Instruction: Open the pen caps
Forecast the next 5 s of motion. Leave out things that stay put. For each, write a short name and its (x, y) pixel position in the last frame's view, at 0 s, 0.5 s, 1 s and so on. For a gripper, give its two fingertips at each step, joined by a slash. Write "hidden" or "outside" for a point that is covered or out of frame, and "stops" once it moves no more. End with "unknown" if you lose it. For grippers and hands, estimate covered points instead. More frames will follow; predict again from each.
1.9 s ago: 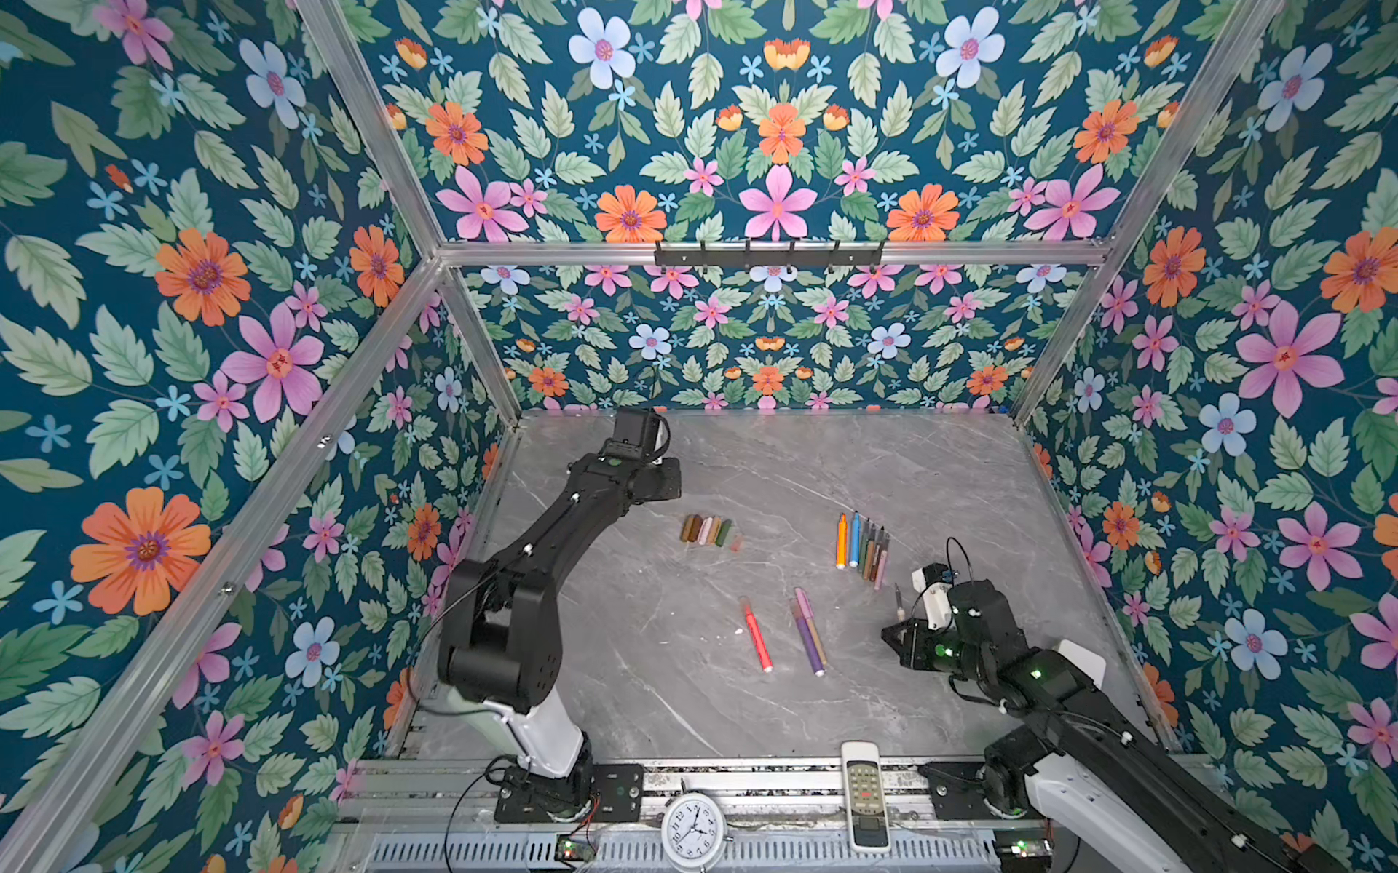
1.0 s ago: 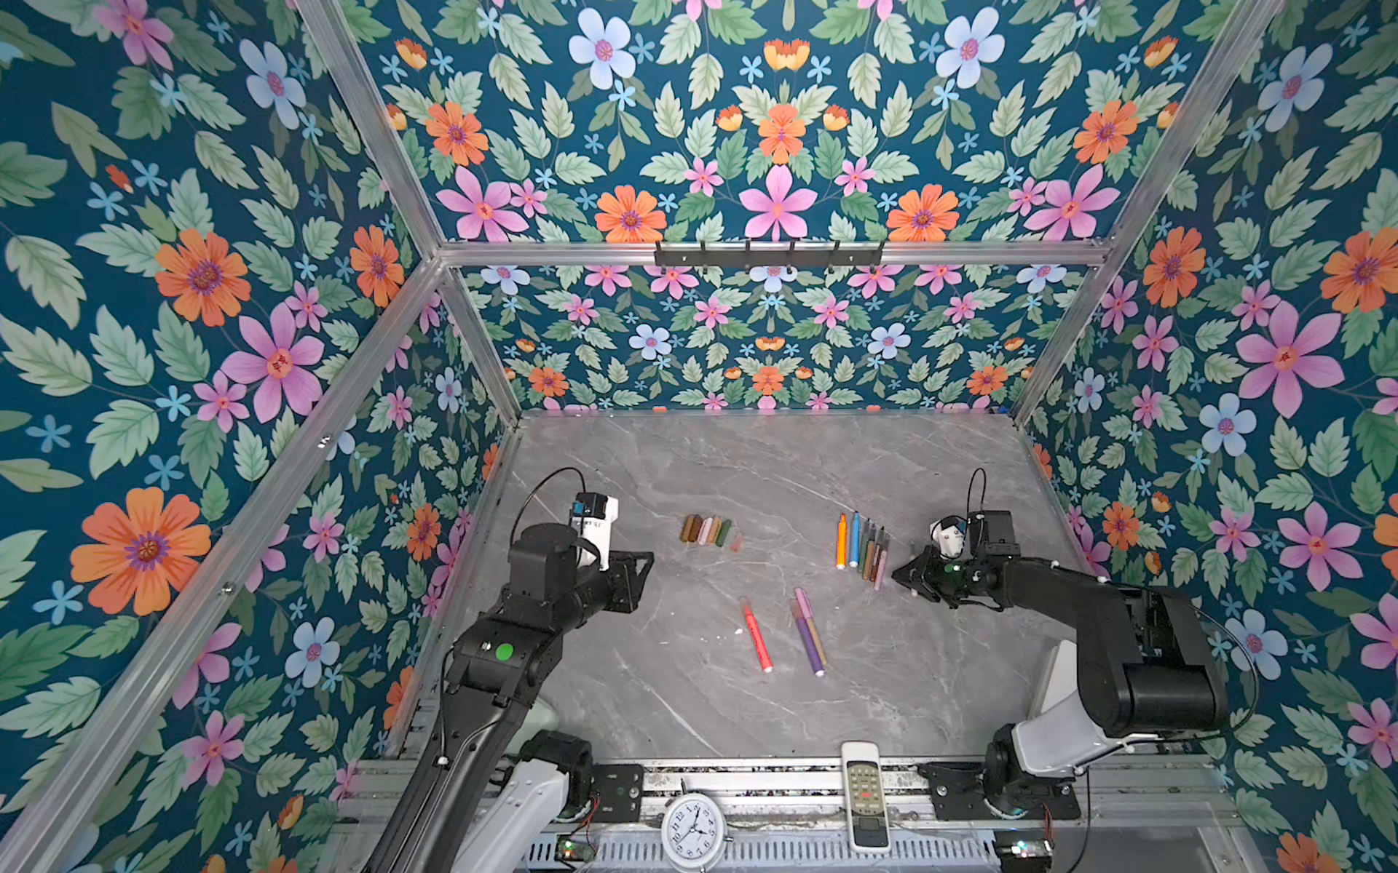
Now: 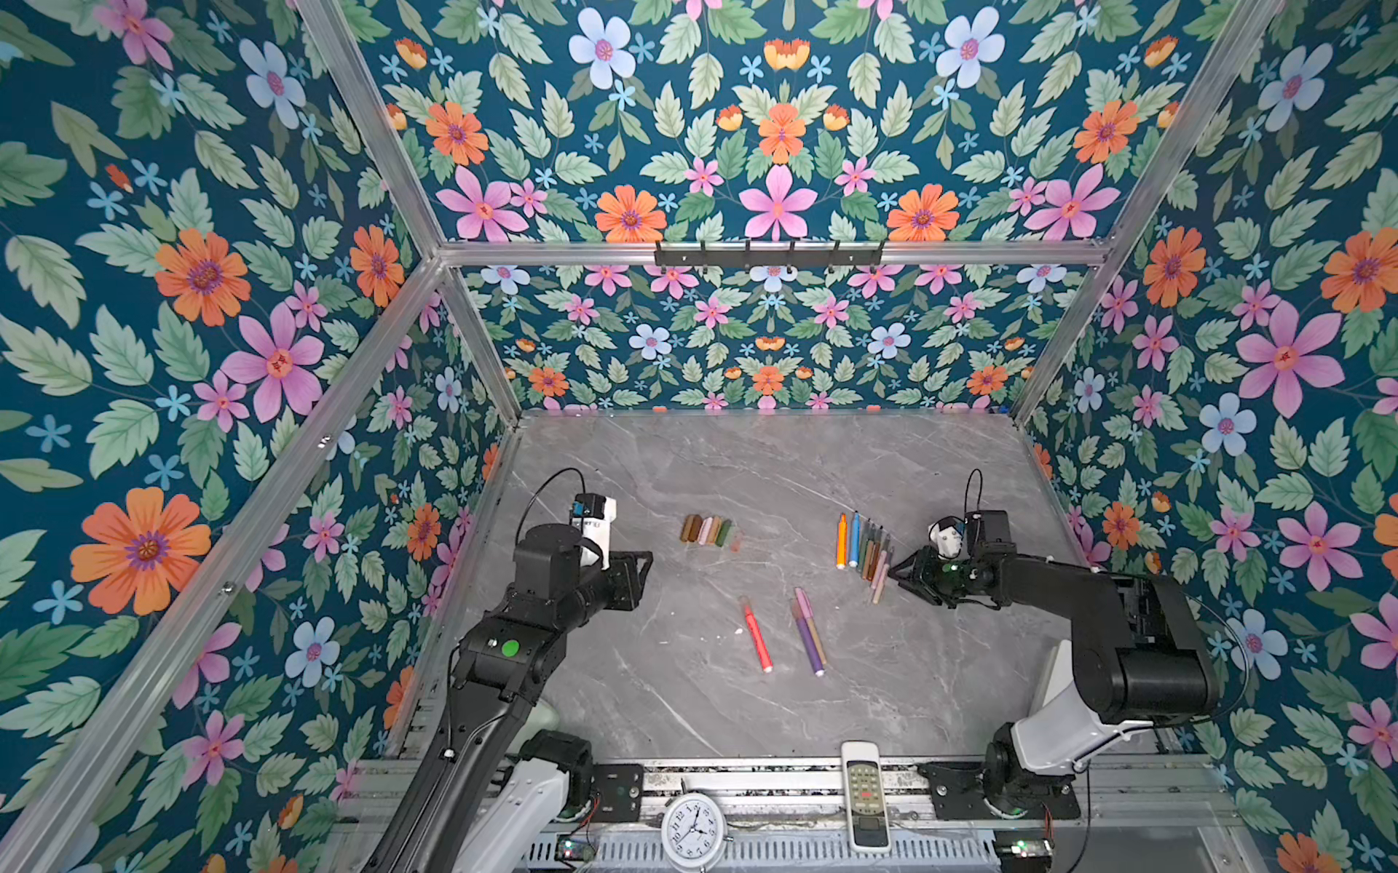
robot's right gripper: (891, 573)/(900, 581) (877, 584)/(887, 594) (864, 598)/(876, 610) (858, 600)/(869, 612) (857, 596)/(869, 607) (861, 590)/(873, 600) (864, 586)/(878, 596) (864, 584)/(878, 593) (868, 545)/(882, 553) (838, 607)/(855, 607) (816, 633)/(833, 631)

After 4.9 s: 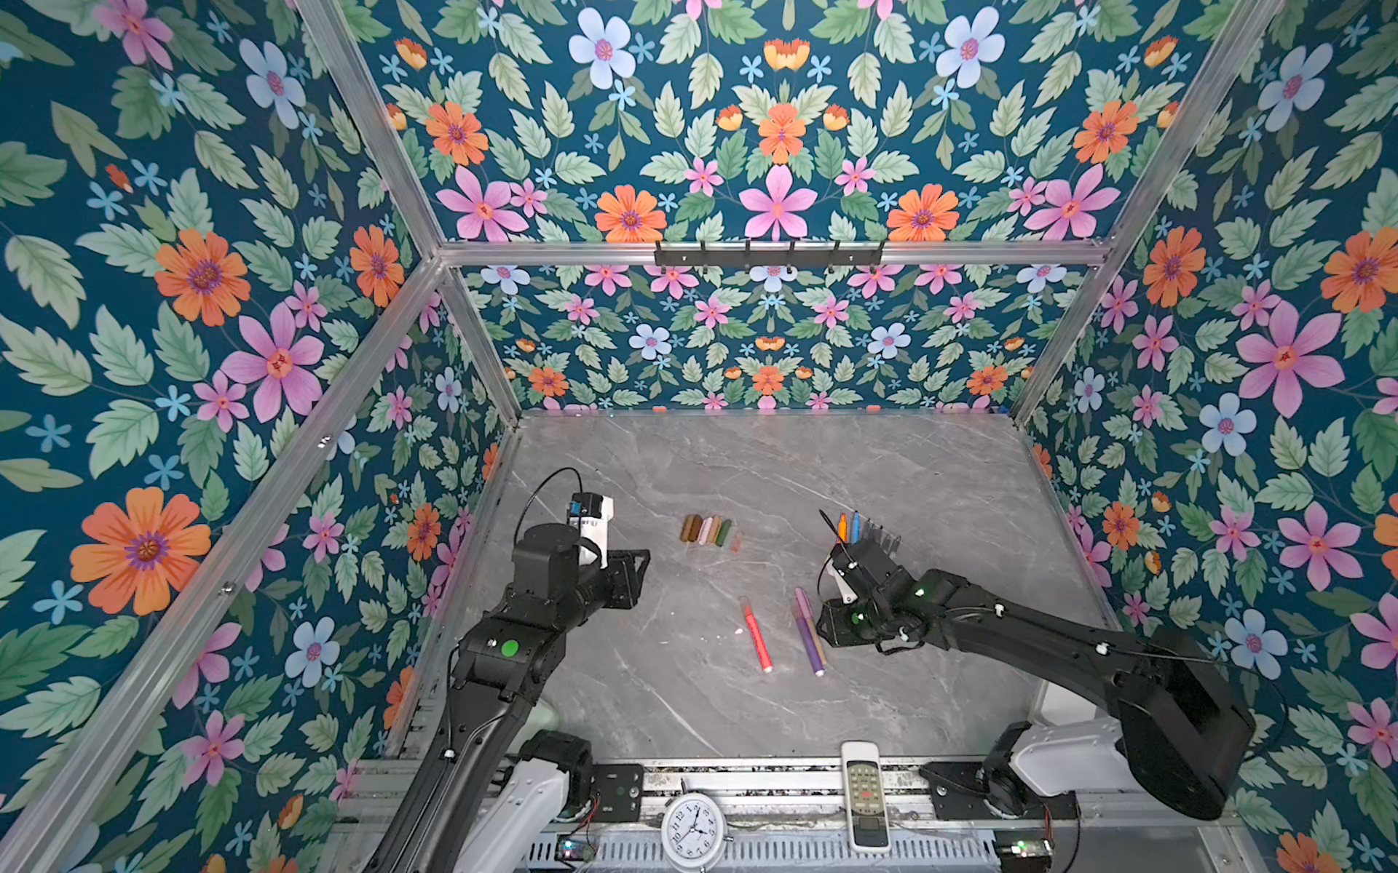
thin tan pen: (810, 629) (810, 629) (810, 629) (810, 629) (817, 626) (829, 618) (837, 613) (830, 611) (820, 610) stops
pink pen cap: (802, 602) (802, 602) (802, 602) (802, 602) (807, 601) (820, 591) (831, 586) (825, 584) (815, 584) stops
robot's left gripper: (631, 555)/(651, 556) (631, 555)/(650, 556) (631, 555)/(650, 556) (630, 555)/(650, 556) (631, 555)/(650, 556) (655, 552)/(671, 550) (747, 575)/(761, 574) (794, 588)/(809, 587) (814, 584)/(829, 584) (818, 578)/(828, 578) (823, 577)/(828, 578)

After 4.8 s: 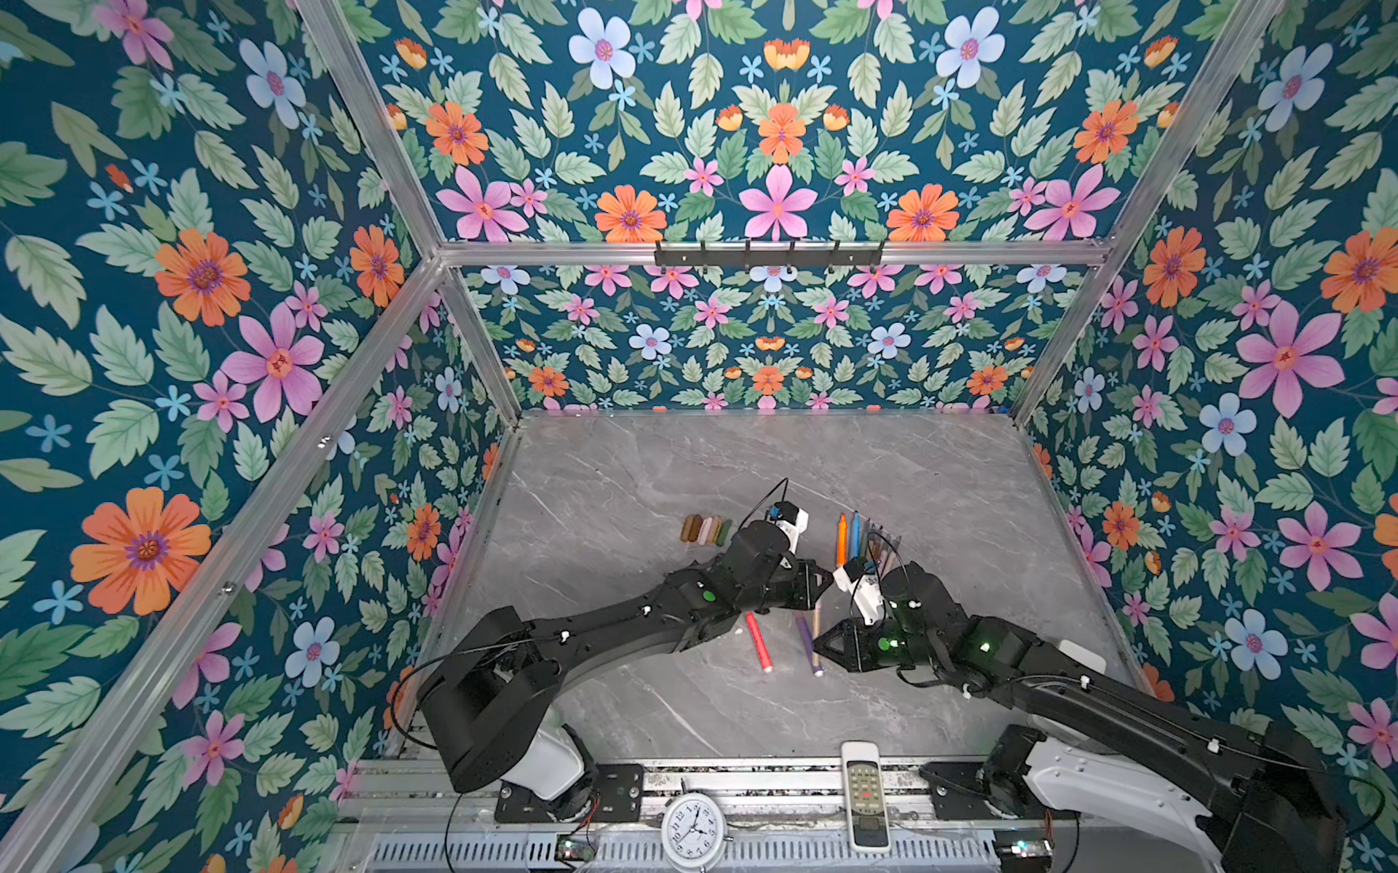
thin tan pen: (817, 611) (814, 629) (812, 654) (828, 663) (870, 629) (909, 596) (910, 580) (900, 572) stops
pink pen cap: (813, 585) (814, 584) (796, 548) (763, 501) (754, 509) hidden hidden hidden hidden hidden (677, 522)
robot's left gripper: (826, 578)/(830, 578) (822, 582)/(826, 582) (816, 577)/(820, 577) (775, 485)/(779, 484) (722, 501)/(727, 500) (658, 493)/(663, 493) (668, 500)/(672, 499) (672, 493)/(676, 492) (671, 495)/(676, 494) (669, 499)/(673, 499) (672, 516)/(676, 516)
robot's right gripper: (813, 646)/(818, 645) (812, 635)/(825, 634) (799, 625)/(800, 624) (811, 656)/(814, 655) (868, 618)/(871, 618) (910, 591)/(912, 593) (904, 570)/(907, 572) stops

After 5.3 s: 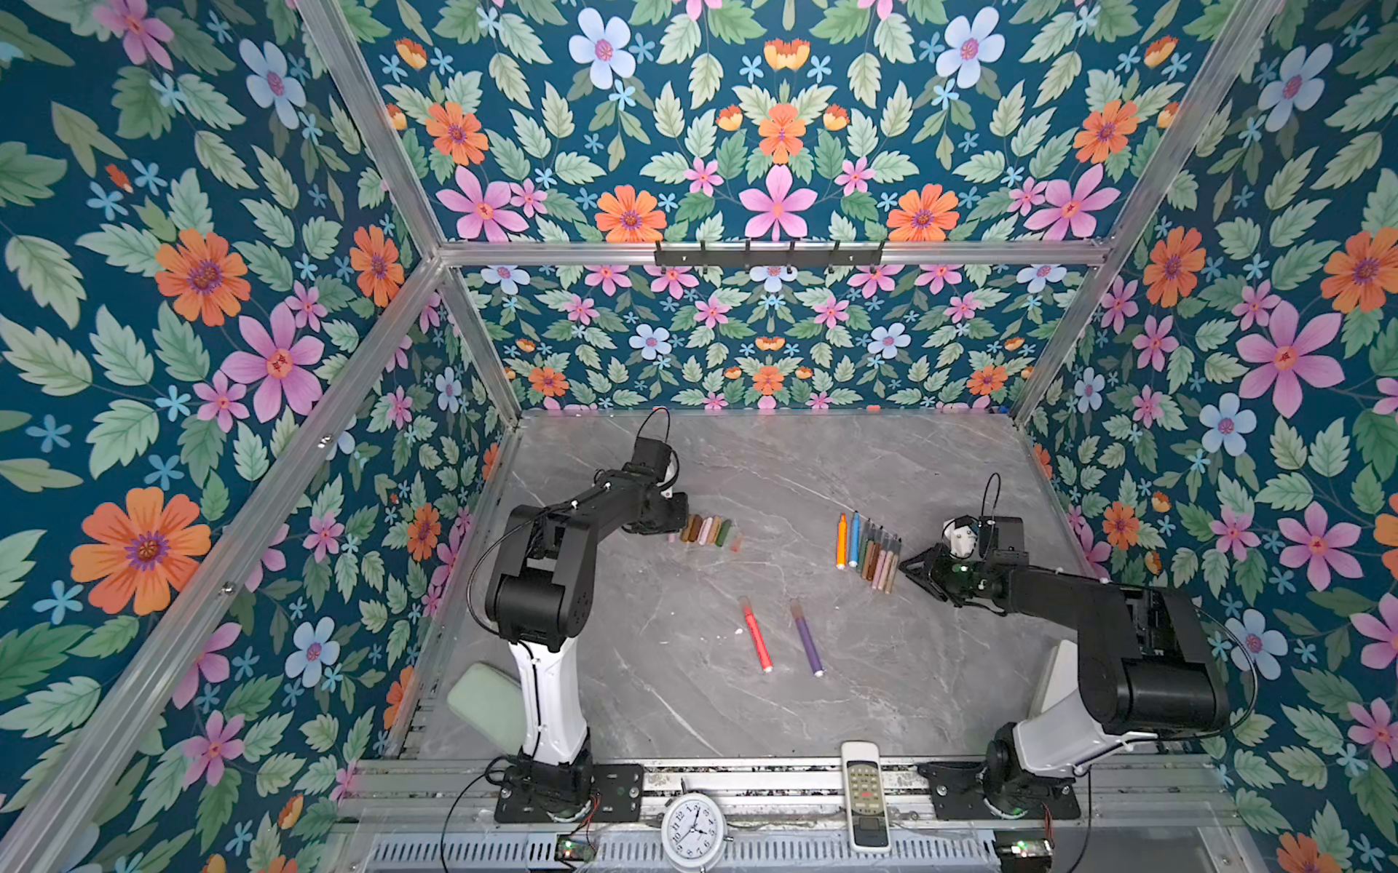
robot's left gripper: (675, 523)/(679, 523) (675, 520)/(681, 519) (676, 517)/(685, 516) (677, 514)/(687, 512) (676, 491)/(685, 489) (672, 524)/(683, 521) (689, 542)/(699, 538) (703, 528)/(712, 524) (714, 525)/(726, 523) (681, 553)/(697, 551) (671, 572)/(687, 571)
robot's right gripper: (902, 566)/(908, 572) (901, 566)/(908, 572) (901, 566)/(908, 572) (901, 566)/(907, 572) (900, 567)/(907, 574) (849, 613)/(858, 615) (827, 665)/(839, 665) (840, 668)/(855, 669) (843, 660)/(859, 660) (838, 661)/(854, 661) (820, 652)/(836, 652)

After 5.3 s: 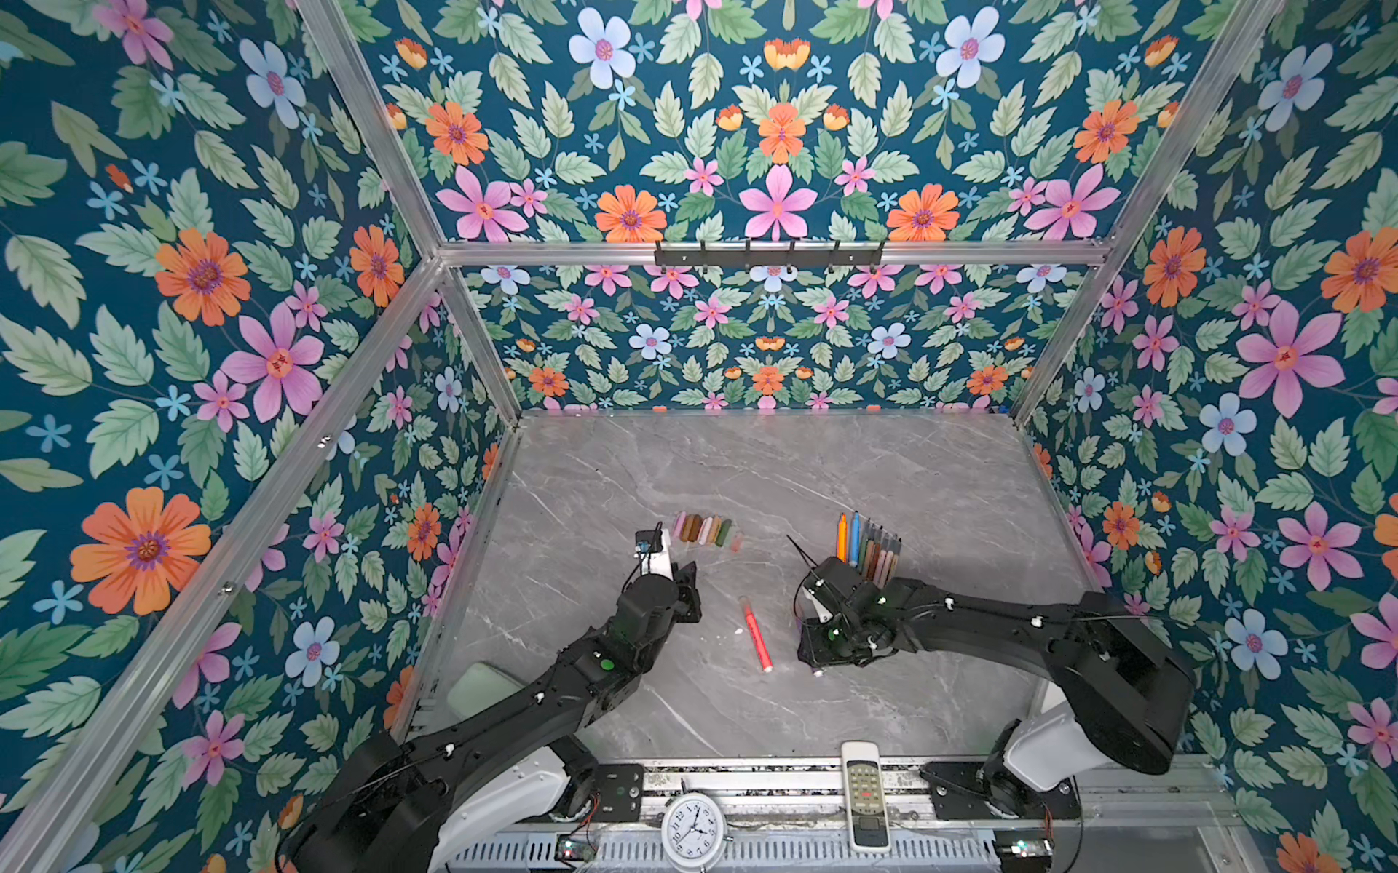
purple marker: (806, 637) (801, 639) (808, 634) (817, 595) (807, 577) (799, 576) stops
translucent marker cap: (795, 609) hidden hidden (813, 552) (799, 542) stops
robot's left gripper: (677, 567)/(693, 566) (672, 567)/(690, 567) (690, 550)/(708, 550) (774, 525)/(791, 522) (785, 549)/(800, 543) (793, 545)/(799, 542) stops
robot's right gripper: (800, 656)/(817, 654) (799, 660)/(809, 658) (815, 660)/(820, 660) (825, 613)/(829, 613) (804, 595)/(808, 595) (799, 595)/(803, 595) (798, 600)/(801, 600) (801, 602)/(805, 602) (797, 592)/(800, 591) (796, 590)/(799, 590) (788, 577)/(799, 577)

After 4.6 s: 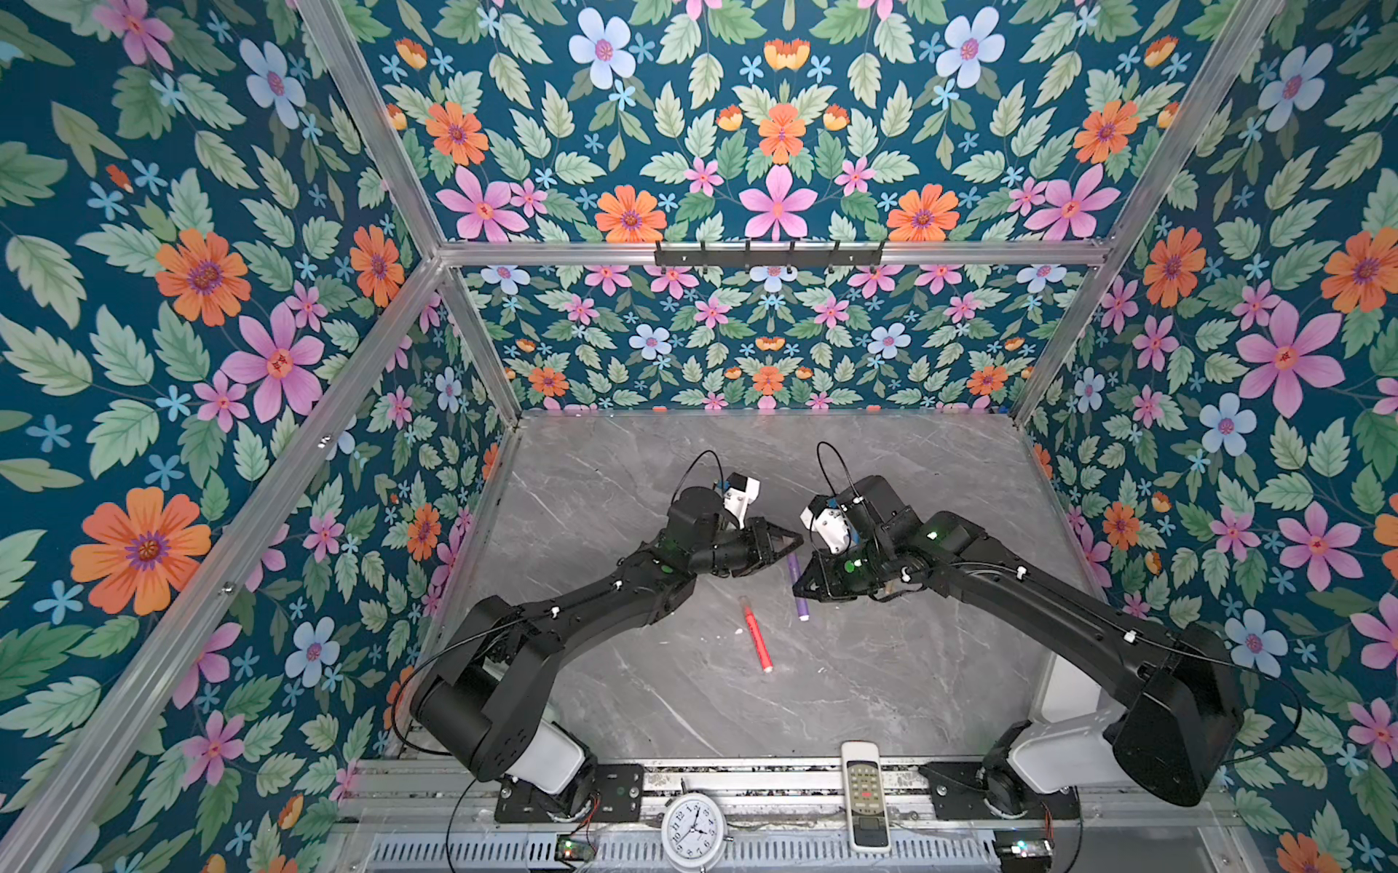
purple marker: (795, 576) (793, 576) (800, 576) (801, 576) (806, 589) (819, 622) (830, 621) (826, 606) (825, 554) (831, 538) (832, 537)
translucent marker cap: (791, 541) (789, 541) (795, 541) (795, 540) (783, 520) (753, 473) hidden hidden hidden hidden hidden
robot's left gripper: (798, 542)/(802, 540) (797, 541)/(801, 539) (804, 540)/(808, 537) (804, 535)/(806, 534) (807, 537)/(809, 536) (749, 429)/(752, 427) (729, 510)/(733, 509) (700, 563)/(705, 563) (705, 558)/(709, 558) (707, 558)/(712, 557) (714, 544)/(718, 543)
robot's right gripper: (797, 590)/(799, 590) (787, 574)/(789, 574) (793, 577)/(797, 577) (794, 579)/(798, 579) (795, 578)/(799, 578) (801, 645)/(805, 646) (825, 609)/(830, 610) (820, 607)/(825, 607) (819, 539)/(823, 539) (832, 532)/(836, 532) (832, 530)/(845, 530)

